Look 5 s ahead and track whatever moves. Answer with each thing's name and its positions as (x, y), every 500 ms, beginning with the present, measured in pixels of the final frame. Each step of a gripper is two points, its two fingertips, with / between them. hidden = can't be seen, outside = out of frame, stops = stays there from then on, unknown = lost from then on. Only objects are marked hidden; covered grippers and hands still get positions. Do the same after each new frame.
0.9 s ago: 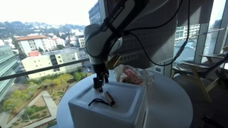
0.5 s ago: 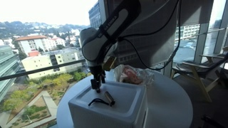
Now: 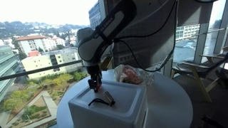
small red object: (99, 86) (98, 85) (109, 76) (121, 66) (128, 71) (129, 74) hidden hidden hidden hidden hidden
gripper: (100, 84)/(97, 91) (99, 85)/(97, 90) (106, 70)/(102, 75) (123, 64)/(119, 67) (131, 72)/(127, 74) (131, 74)/(126, 77) (129, 68)/(121, 72) (125, 65)/(117, 71) (119, 74)/(109, 81) (115, 81)/(103, 89) (119, 86)/(106, 94)

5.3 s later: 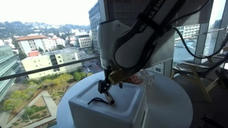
metallic flashlight with black strap: (109, 98) (109, 98) (111, 97) (112, 89) (116, 76) (120, 65) (119, 62) (118, 62) (120, 63) (121, 64) hidden
gripper: (120, 88)/(107, 95) (119, 90)/(106, 97) (117, 94)/(108, 100) (113, 89)/(109, 92) (116, 73)/(112, 74) (122, 64)/(118, 64) (122, 59)/(119, 58) (121, 63)/(118, 61) (124, 64)/(121, 62) (124, 68)/(121, 66) (125, 68)/(118, 64)

